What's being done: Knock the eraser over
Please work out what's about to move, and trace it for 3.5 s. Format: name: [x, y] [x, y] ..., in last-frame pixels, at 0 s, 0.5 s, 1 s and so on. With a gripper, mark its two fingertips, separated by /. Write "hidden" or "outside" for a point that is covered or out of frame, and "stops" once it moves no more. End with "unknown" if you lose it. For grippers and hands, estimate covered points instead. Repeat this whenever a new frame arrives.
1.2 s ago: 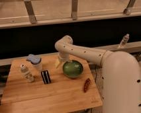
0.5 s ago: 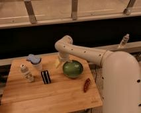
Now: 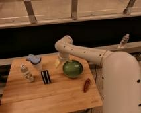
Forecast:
robot's right gripper: [57, 67]/[69, 62] [57, 67]/[69, 62] [59, 66]/[67, 63] [62, 67]/[63, 66] [57, 78]/[58, 78] [52, 87]/[52, 86] [48, 80]/[48, 79] [51, 65]/[52, 64]

